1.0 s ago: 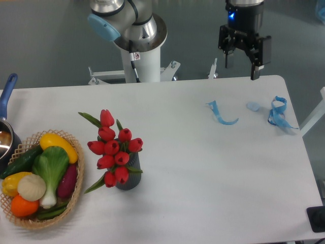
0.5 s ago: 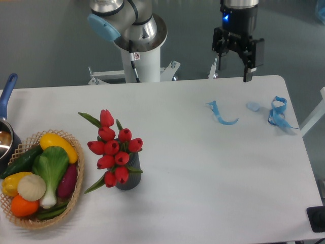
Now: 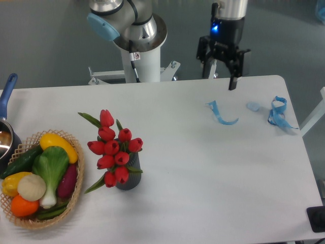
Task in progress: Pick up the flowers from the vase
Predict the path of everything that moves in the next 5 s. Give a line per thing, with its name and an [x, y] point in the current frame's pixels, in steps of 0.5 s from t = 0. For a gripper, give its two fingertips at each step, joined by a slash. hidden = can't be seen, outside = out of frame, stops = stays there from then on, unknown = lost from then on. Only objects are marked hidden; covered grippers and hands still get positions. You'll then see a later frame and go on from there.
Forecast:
red tulip bouquet: [115, 151] [115, 151] [115, 151] [115, 151] [115, 151] [115, 151] [113, 152] [111, 152] [108, 143] [103, 122] [118, 104]
gripper: [230, 88]/[205, 77] [196, 106]/[171, 93] [165, 125]/[142, 107] [142, 139]/[121, 118] [138, 150]/[118, 128] [136, 161]/[115, 137] [125, 165]/[109, 145] [122, 162]/[113, 151] [117, 153]/[108, 142] [110, 135]/[98, 124] [117, 124]/[103, 113]

